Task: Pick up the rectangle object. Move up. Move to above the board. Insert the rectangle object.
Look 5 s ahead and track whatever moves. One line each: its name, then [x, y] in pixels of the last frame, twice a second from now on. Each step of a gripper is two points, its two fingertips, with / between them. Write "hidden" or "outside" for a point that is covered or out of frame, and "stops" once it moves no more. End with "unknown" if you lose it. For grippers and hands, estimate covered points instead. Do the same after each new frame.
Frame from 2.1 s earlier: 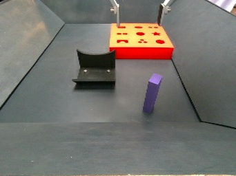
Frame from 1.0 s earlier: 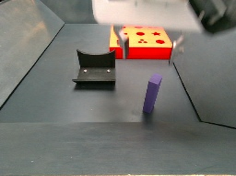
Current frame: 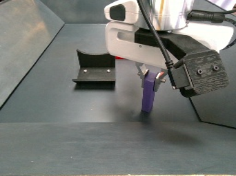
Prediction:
purple rectangular block: [149, 92] [149, 92] [147, 89] [150, 74] [156, 57] [164, 30] [171, 8] [177, 0] hidden hidden hidden
gripper: [142, 85]/[157, 90] [143, 85]/[158, 89] [140, 82]/[154, 86] [143, 67]/[160, 71] [147, 51]/[166, 54] [155, 18]/[177, 22] outside outside outside outside outside

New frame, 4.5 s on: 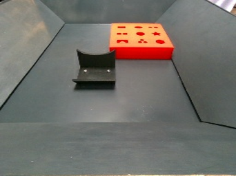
purple rectangular block: hidden hidden hidden hidden hidden hidden hidden [126, 0] [120, 2] [120, 10] [121, 16]
gripper: outside outside outside outside outside outside outside outside outside [120, 3]/[120, 6] [121, 9]/[121, 13]

